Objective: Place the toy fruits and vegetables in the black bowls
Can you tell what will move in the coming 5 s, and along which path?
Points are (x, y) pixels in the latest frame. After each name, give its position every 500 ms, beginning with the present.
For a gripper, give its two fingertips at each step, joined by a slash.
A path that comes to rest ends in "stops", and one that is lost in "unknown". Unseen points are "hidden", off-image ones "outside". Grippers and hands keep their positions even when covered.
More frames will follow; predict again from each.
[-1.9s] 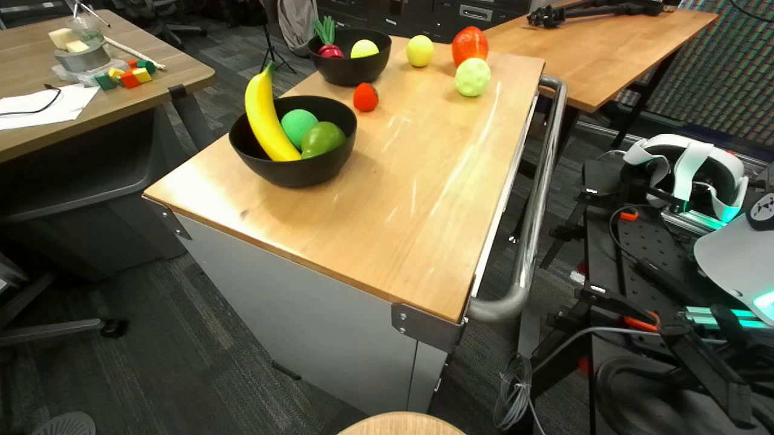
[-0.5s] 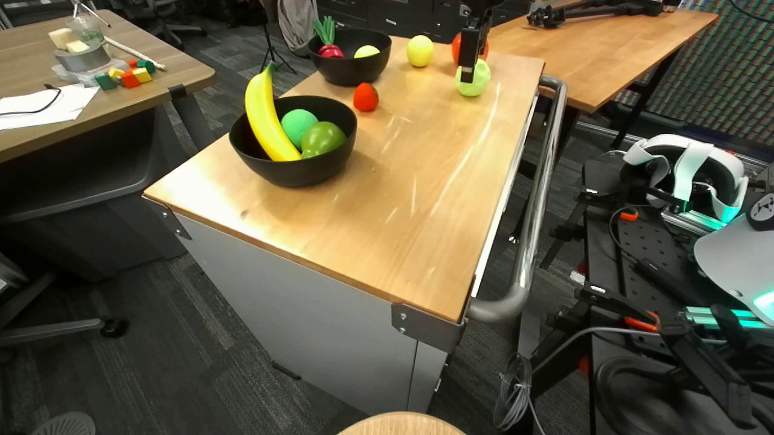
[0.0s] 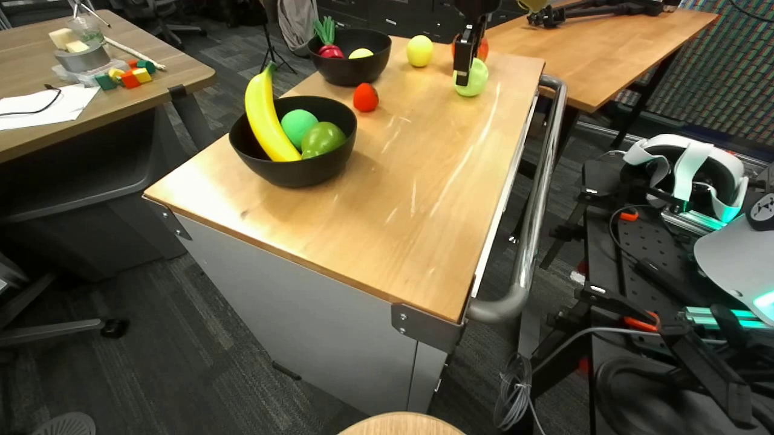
pale green toy cabbage: (470, 77) (427, 12) (389, 7) (354, 7) (353, 23) (352, 38) (351, 50) stops
red toy strawberry: (365, 98) (365, 98) (365, 98) (365, 98) (365, 98) (365, 98) (365, 98) (365, 98) (365, 98) (360, 93) (321, 56)
gripper: (468, 68)/(461, 85) (429, 12)/(422, 19) outside (352, 7)/(344, 10) outside/(338, 10) (376, 25)/(355, 44) (400, 63)/(383, 85) (400, 83)/(386, 108) (383, 93)/(368, 116) (372, 100)/(364, 113) (336, 64)/(330, 80)

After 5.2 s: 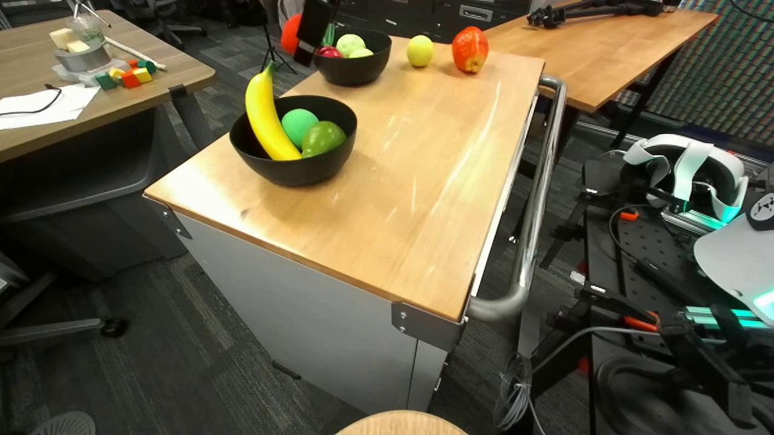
red toy strawberry: (299, 35) (290, 118) (277, 137) (265, 151) stops
red toy bell pepper: (470, 48) (470, 48) (470, 48) (470, 48) (470, 48) (470, 48) (470, 49) (469, 50) (467, 50) hidden (353, 1)
gripper: (307, 47)/(301, 65) (307, 68)/(299, 99) (346, 22)/(337, 55) outside/(410, 12) (437, 9)/(421, 34) outside/(461, 19) (492, 27)/(466, 42) (486, 46)/(457, 56) (476, 47)/(450, 56) outside outside

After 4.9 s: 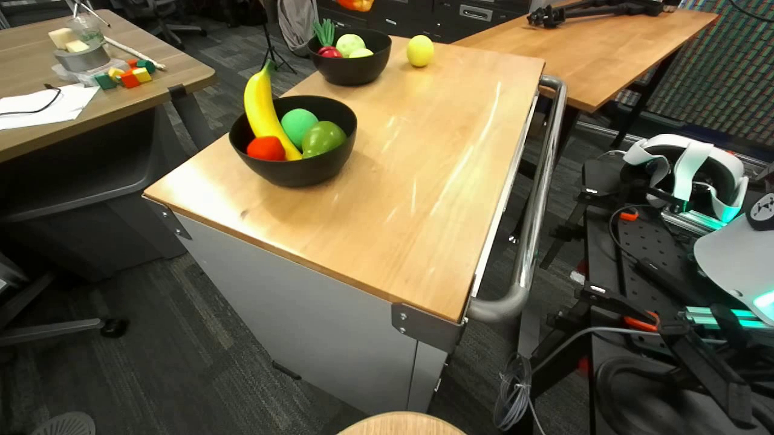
red toy bell pepper: (354, 0) (341, 5) (350, 7) (363, 26) (371, 34) stops
gripper: outside (358, 1)/(323, 6) (368, 2)/(332, 10) outside outside outside (401, 23)/(367, 22) (405, 23)/(371, 23) (428, 12)/(394, 11) (433, 21)/(400, 22) (439, 36)/(407, 40)

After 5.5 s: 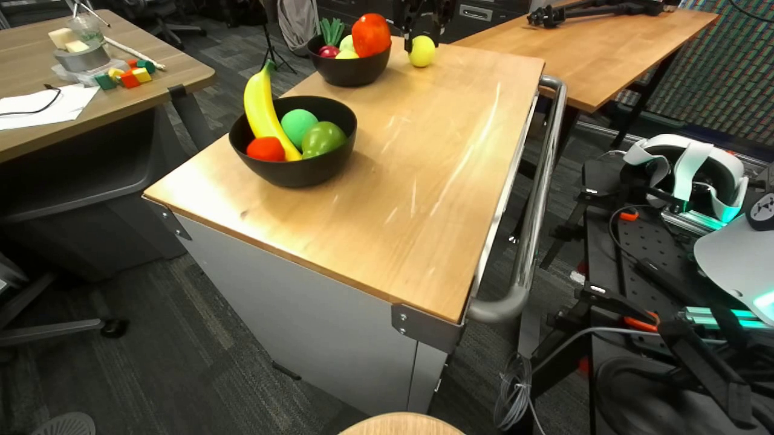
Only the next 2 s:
yellow toy lemon: (422, 51) (395, 36) (368, 22) (328, 43) (293, 62)
yellow-green toy vegetable: (347, 62) (339, 62) (330, 63) stops
gripper: (434, 47)/(409, 52) (418, 50)/(403, 54) (373, 18)/(357, 26) (301, 29)/(284, 40) (304, 50)/(285, 67)

